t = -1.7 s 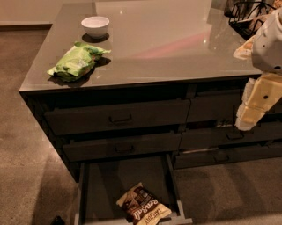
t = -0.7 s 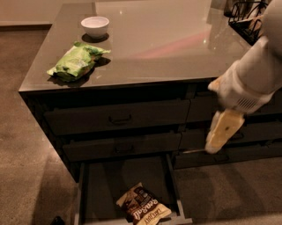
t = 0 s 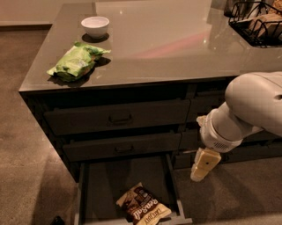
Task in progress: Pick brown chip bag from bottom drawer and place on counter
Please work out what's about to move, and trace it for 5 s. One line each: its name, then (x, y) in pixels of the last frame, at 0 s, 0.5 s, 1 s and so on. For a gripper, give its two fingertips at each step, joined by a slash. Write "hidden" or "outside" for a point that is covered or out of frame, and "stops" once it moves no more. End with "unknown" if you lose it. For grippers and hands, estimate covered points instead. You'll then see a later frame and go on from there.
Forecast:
brown chip bag: (144, 206) (144, 206) (144, 206) (144, 206) (144, 206) (144, 206) (144, 206) (144, 206) (144, 204) (144, 202) (146, 195)
robot gripper: (195, 178)/(198, 119) (184, 183)/(189, 132) (172, 187)/(180, 144) (166, 198)/(175, 159) (165, 196)/(174, 158) (158, 196)/(168, 161) (155, 203)/(164, 172) (148, 213)/(156, 185) (146, 213)/(152, 191) (147, 206)/(148, 196) (149, 199)/(150, 192)

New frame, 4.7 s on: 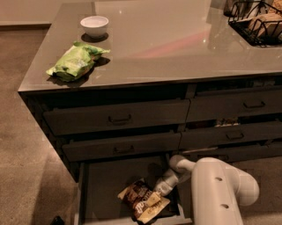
brown chip bag: (144, 201) (148, 192) (152, 184) (155, 175) (156, 164) (157, 154) (159, 145) (161, 137) (164, 119) (167, 95) (169, 72)
robot gripper: (147, 204)/(147, 198) (151, 196)/(151, 190) (155, 187)/(155, 181) (158, 178)/(158, 173) (160, 169)/(160, 163) (162, 159)/(162, 153) (165, 151)/(165, 145) (168, 145)/(168, 138) (172, 127)/(172, 120) (175, 104)/(175, 96) (178, 80)/(178, 73)

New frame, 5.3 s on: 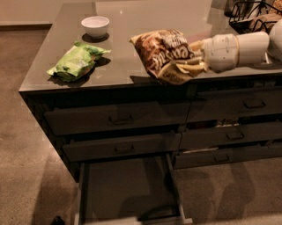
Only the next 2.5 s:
brown chip bag: (167, 56) (163, 44) (159, 41) (155, 42) (152, 44) (157, 56)
robot gripper: (176, 63)/(175, 55) (170, 49)/(170, 42) (165, 45)/(165, 38) (160, 45)/(160, 39) (154, 45)/(155, 39) (163, 58)/(161, 19)

